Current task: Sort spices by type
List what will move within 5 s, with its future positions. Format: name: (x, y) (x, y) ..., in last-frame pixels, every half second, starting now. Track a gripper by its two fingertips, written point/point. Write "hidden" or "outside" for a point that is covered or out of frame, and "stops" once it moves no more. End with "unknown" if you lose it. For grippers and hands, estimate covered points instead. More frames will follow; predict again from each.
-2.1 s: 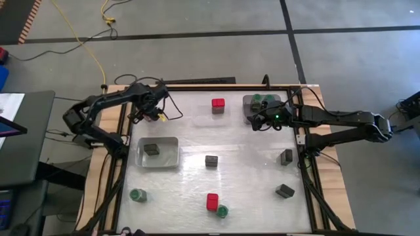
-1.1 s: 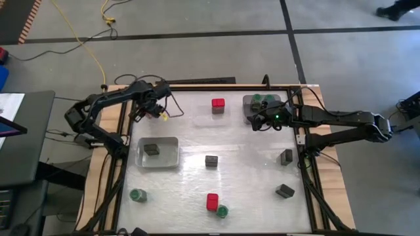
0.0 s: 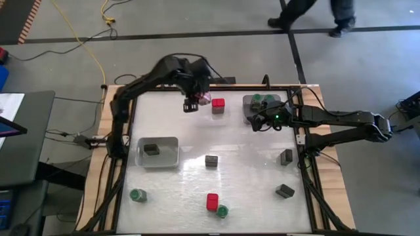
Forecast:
red-lidded spice tin: (203, 98) (205, 111) (204, 110) stops
robot's left gripper: (194, 94)/(194, 103) (199, 107)/(198, 115) (197, 106)/(197, 114) (200, 105)/(199, 113) (199, 104)/(200, 114) (199, 99)/(200, 110) (204, 99)/(203, 110) (190, 96)/(193, 107) (171, 101)/(177, 112) (169, 105)/(174, 116) (162, 102)/(168, 113)
robot's right gripper: (246, 118)/(257, 113) (246, 118)/(257, 113) (246, 121)/(256, 115) (246, 121)/(256, 115) (246, 121)/(256, 115) (246, 121)/(256, 115) (245, 119)/(255, 114) (240, 108)/(250, 103) (214, 101)/(223, 92) (204, 106)/(209, 93) (200, 110)/(204, 99)

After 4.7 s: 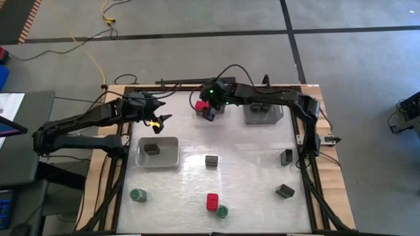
robot's left gripper: (166, 103)/(171, 114) (162, 103)/(168, 113) (161, 102)/(167, 113) (161, 102)/(168, 112) (161, 102)/(168, 112) (161, 102)/(168, 112) (164, 105)/(170, 115) (171, 111)/(176, 122) (174, 119)/(177, 130) (176, 126)/(178, 138) (176, 132)/(178, 143)
robot's right gripper: (200, 109)/(205, 98) (200, 110)/(205, 99) (201, 110)/(205, 99) (204, 110)/(208, 99) (204, 110)/(208, 99) (213, 102)/(219, 91) (240, 110)/(248, 99) (260, 117)/(268, 107) (263, 118)/(272, 109) (261, 119)/(271, 113) (272, 128)/(285, 126)

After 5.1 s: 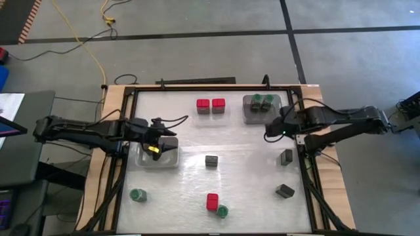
black spice tin: (211, 161) (211, 161) (211, 161) (211, 161) (211, 161) (211, 161) (211, 161) (211, 161) (211, 161) (211, 161) (199, 152)
robot's left gripper: (177, 135)/(177, 146) (177, 137)/(177, 149) (172, 136)/(172, 147) (182, 135)/(183, 145) (207, 139)/(208, 151) (215, 151)/(214, 164) (214, 154)/(213, 166) (213, 154)/(212, 166) (213, 155)/(213, 165) (213, 156)/(213, 163) (211, 155)/(211, 161)
robot's right gripper: (268, 130)/(281, 129) (226, 143)/(235, 136) (218, 146)/(226, 134) (241, 157)/(249, 145) (251, 152)/(259, 141) stops

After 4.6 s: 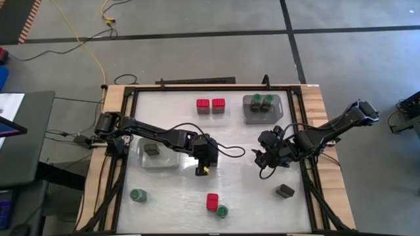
black spice tin: (211, 161) (196, 150) (182, 139) (172, 134) (169, 141) (167, 147) stops
robot's left gripper: (213, 157)/(213, 163) (209, 153)/(209, 159) (185, 129)/(185, 135) (168, 132)/(169, 138) (165, 141)/(165, 147) (168, 145)/(168, 150) stops

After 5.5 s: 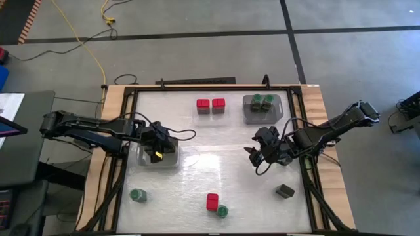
robot's left gripper: (168, 141)/(168, 149) (168, 141)/(168, 149) (168, 141)/(169, 149) (168, 141)/(169, 149) (168, 140)/(169, 150) (172, 137)/(172, 148) (172, 130)/(173, 142) (173, 136)/(171, 149) (173, 136)/(170, 149) (171, 138)/(168, 150) (163, 136)/(160, 149)
robot's right gripper: (244, 149)/(252, 139) (244, 149)/(252, 139) (244, 149)/(252, 139) (244, 149)/(252, 139) (244, 149)/(252, 139) (244, 149)/(252, 139) (242, 146)/(250, 138) (257, 143)/(270, 141) (272, 157)/(287, 157) (256, 168)/(269, 167) (230, 166)/(240, 162)

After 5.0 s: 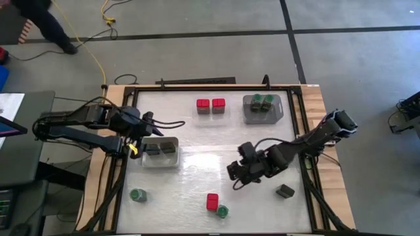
robot's left gripper: (163, 136)/(160, 149) (161, 139)/(159, 150) (160, 141)/(159, 153) (160, 141)/(159, 153) (158, 142)/(156, 154) (155, 143)/(153, 155) (155, 143)/(152, 155) (155, 143)/(152, 155) (154, 143)/(152, 155) (155, 143)/(152, 155) (159, 136)/(158, 149)
robot's right gripper: (230, 166)/(240, 162) (232, 171)/(242, 164) (234, 175)/(243, 166) (233, 178)/(246, 167) (205, 189)/(213, 179) (206, 200)/(218, 186) (215, 215)/(227, 199) (218, 222)/(228, 206) (219, 218)/(225, 208) (238, 203)/(239, 192) (255, 184)/(253, 174)

